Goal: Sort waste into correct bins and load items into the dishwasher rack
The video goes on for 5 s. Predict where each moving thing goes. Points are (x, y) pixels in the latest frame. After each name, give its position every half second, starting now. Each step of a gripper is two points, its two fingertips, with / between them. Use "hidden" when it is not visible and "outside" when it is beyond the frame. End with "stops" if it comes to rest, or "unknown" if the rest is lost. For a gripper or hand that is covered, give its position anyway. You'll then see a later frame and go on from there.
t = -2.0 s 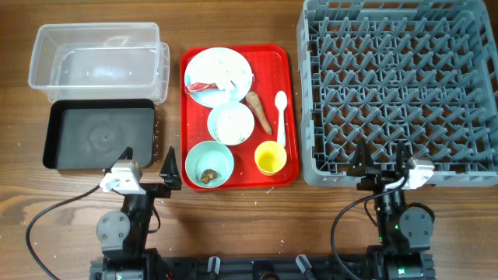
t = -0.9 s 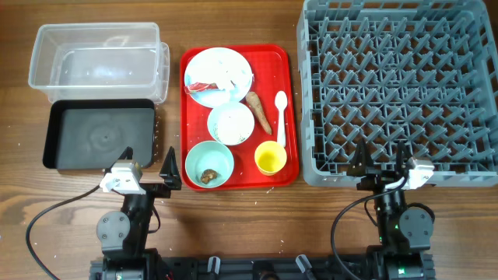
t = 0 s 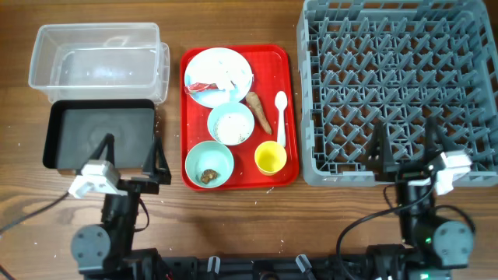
crumpled white napkin: (222, 74) (222, 74) (222, 74) (222, 74) (230, 73) hidden (181, 24) hidden (118, 74) stops
red wrapper: (202, 87) (202, 87) (202, 87) (202, 87) hidden (219, 84) (149, 51) (104, 72) (100, 75) (100, 75) hidden
robot's left gripper: (113, 134)/(157, 136) (100, 55)/(147, 47) (188, 38)/(227, 35) (204, 73)/(237, 60) (211, 79)/(229, 72) (217, 71)/(217, 71) (121, 25)/(121, 25) (95, 62)/(122, 38) (105, 56)/(135, 33) (110, 44)/(145, 25) (184, 71)/(219, 63)
robot's right gripper: (379, 120)/(429, 116) (378, 31)/(435, 23) (354, 46)/(401, 39) (351, 55)/(397, 49) (349, 58)/(394, 53) (349, 58)/(394, 53) (349, 58)/(394, 53) (349, 57)/(394, 52) (349, 51)/(395, 45) (349, 52)/(395, 46) (346, 58)/(390, 54)

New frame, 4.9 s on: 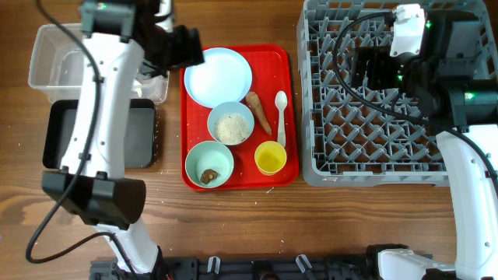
light blue bowl: (230, 124) (230, 124) (215, 126) (175, 130) (136, 135) (132, 129) (151, 117) (171, 105) (189, 104) (206, 112) (223, 120)
white rice: (231, 128) (231, 128) (214, 130) (172, 136) (130, 142) (110, 144) (104, 144) (97, 143) stops
robot's left gripper: (169, 68)/(204, 59) (248, 115)/(270, 112) (247, 124)/(257, 123) (253, 120)/(253, 120) (161, 94)/(161, 94) (100, 110)/(100, 110) (57, 100)/(57, 100) (116, 95)/(116, 95) (241, 117)/(241, 117) (232, 128)/(252, 132) (219, 166)/(237, 167)
robot's right gripper: (347, 58)/(391, 53) (346, 57)/(390, 57) (346, 59)/(389, 60) (346, 61)/(389, 61) (347, 51)/(390, 51) (345, 50)/(387, 50) (345, 50)/(387, 49) (345, 49)/(387, 49) (344, 56)/(386, 56) (344, 58)/(386, 58) (343, 62)/(385, 62)

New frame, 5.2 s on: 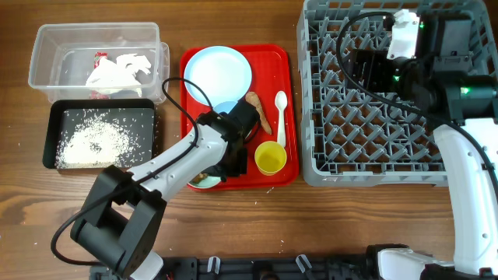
mint green bowl: (205, 165) (171, 149) (136, 133) (116, 121) (105, 110) (131, 111) (182, 140) (202, 159) stops
brown food scrap: (200, 177) (168, 159) (136, 140) (120, 136) (115, 140) (114, 146) stops
robot's left gripper: (225, 172)/(231, 172) (233, 161)/(233, 161) (162, 116)/(162, 116) (114, 115)/(114, 115) (95, 99)/(95, 99) (92, 98)/(92, 98) (208, 147)/(208, 147) (219, 157)/(223, 157) (230, 139)/(252, 140) (243, 133)/(268, 136) (249, 148)/(263, 151)

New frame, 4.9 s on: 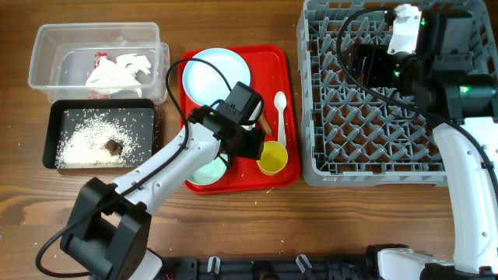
yellow cup: (272, 159) (276, 164) (255, 108) (243, 80) (241, 69) (249, 61) (307, 95) (377, 138) (362, 144) (356, 145) (356, 143)
robot's left gripper: (244, 145)/(263, 149) (264, 160)/(264, 160) (246, 109)/(246, 109) (228, 84)/(228, 83) (228, 74)/(228, 74) (227, 76)/(228, 72) (226, 91)/(235, 85) (208, 100)/(225, 98) (206, 101)/(222, 98) stops
robot's right gripper: (342, 56)/(384, 57) (342, 57)/(384, 57) (311, 67)/(340, 61) (270, 80)/(276, 62) (246, 83)/(249, 63) (248, 78)/(251, 64) (337, 80)/(356, 82) (370, 137)/(396, 142) (356, 143)/(380, 148) (347, 140)/(382, 148) (351, 101)/(389, 108)

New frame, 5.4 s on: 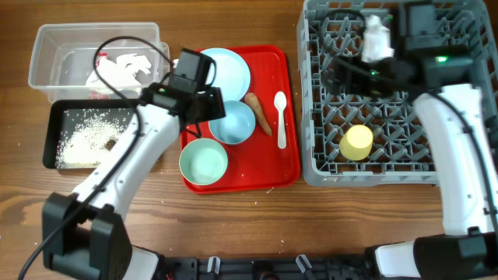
light blue bowl: (232, 122) (232, 122) (229, 123) (230, 126) (260, 87) (320, 35) hidden hidden hidden hidden (333, 12)
robot's left gripper: (195, 110)/(218, 105) (129, 98)/(162, 76) stops
robot's right gripper: (317, 77)/(350, 80) (244, 120)/(263, 121) (246, 128)/(252, 129) (251, 131)/(251, 131) (281, 88)/(281, 88) (358, 37)/(358, 37) outside outside outside (360, 1)/(360, 1) (328, 29)/(350, 18)

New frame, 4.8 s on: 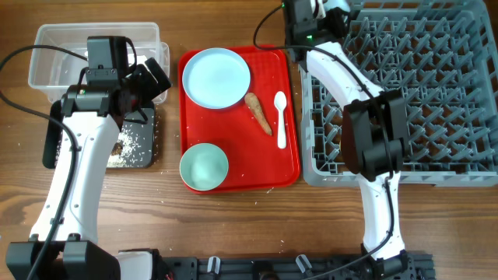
light blue bowl: (333, 12) hidden hidden hidden (324, 21) stops
mint green bowl: (204, 166) (204, 166) (204, 166) (204, 166) (204, 166) (204, 166) (204, 166) (204, 166) (207, 164) (228, 135) (257, 94)
robot's right gripper: (336, 23)/(349, 16) (325, 31)/(356, 17) (300, 21)/(339, 10) (269, 46)/(305, 36) (255, 74)/(283, 70) (221, 155)/(242, 150) (220, 162)/(241, 157) (224, 164)/(240, 160) (232, 160)/(232, 160) (234, 137)/(235, 136) (326, 69)/(326, 69)

